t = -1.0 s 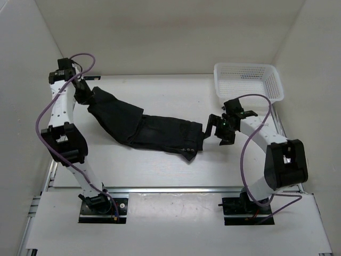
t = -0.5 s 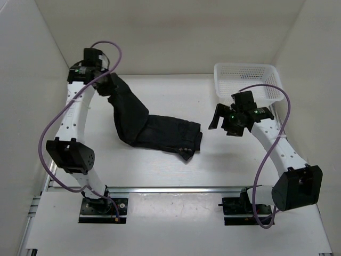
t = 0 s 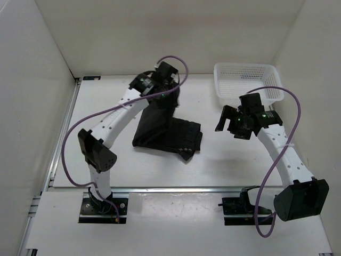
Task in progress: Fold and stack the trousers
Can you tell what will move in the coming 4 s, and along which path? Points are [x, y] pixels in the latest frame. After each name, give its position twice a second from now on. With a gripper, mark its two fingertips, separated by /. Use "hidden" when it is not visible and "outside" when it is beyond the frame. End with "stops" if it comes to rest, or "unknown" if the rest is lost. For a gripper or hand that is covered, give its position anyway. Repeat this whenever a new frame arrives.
black trousers: [166, 131] [170, 133] [170, 133] [171, 134] [174, 137] [174, 141] [173, 144] stops
robot's left gripper: [170, 107]/[177, 106] [168, 114]/[177, 113] [137, 133]/[152, 130] [134, 135]/[145, 132] [138, 125]/[148, 122] [154, 135]/[154, 135] [151, 145]/[151, 145] [157, 131]/[157, 131] [146, 116]/[157, 114]
robot's right gripper: [216, 129]/[234, 136] [215, 129]/[229, 135] [194, 137]/[201, 141] [194, 140]/[194, 140] [200, 144]/[204, 145] [196, 139]/[196, 139] [198, 149]/[198, 149] [201, 135]/[201, 135] [205, 112]/[224, 114]

